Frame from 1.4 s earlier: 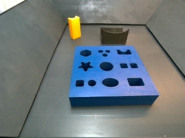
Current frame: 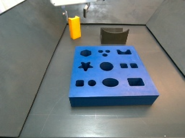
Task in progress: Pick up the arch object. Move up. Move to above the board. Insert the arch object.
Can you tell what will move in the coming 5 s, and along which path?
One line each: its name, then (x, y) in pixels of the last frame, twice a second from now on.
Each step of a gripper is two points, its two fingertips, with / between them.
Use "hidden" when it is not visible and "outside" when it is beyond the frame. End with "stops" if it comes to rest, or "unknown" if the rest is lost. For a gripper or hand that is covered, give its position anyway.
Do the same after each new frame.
yellow arch block: (75, 28) (75, 28) (75, 28) (77, 27) (77, 24) (76, 16) (76, 5) (77, 2) (80, 0) hidden hidden
gripper: (84, 18)/(69, 21) (83, 24)/(69, 28) (80, 25)/(73, 27) (81, 24)/(75, 26) (81, 22)/(75, 24) (81, 13)/(74, 15) (80, 4)/(74, 5) outside outside outside outside

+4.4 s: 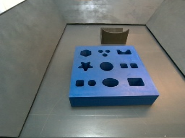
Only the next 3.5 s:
yellow arch block: hidden hidden (102, 0) (111, 7) (119, 14) (122, 23) (125, 32) (127, 39)
gripper: outside outside outside (120, 7)/(107, 7) (128, 8)/(115, 9) (133, 25)/(120, 25) (135, 37)/(123, 37) (133, 39)/(122, 39)

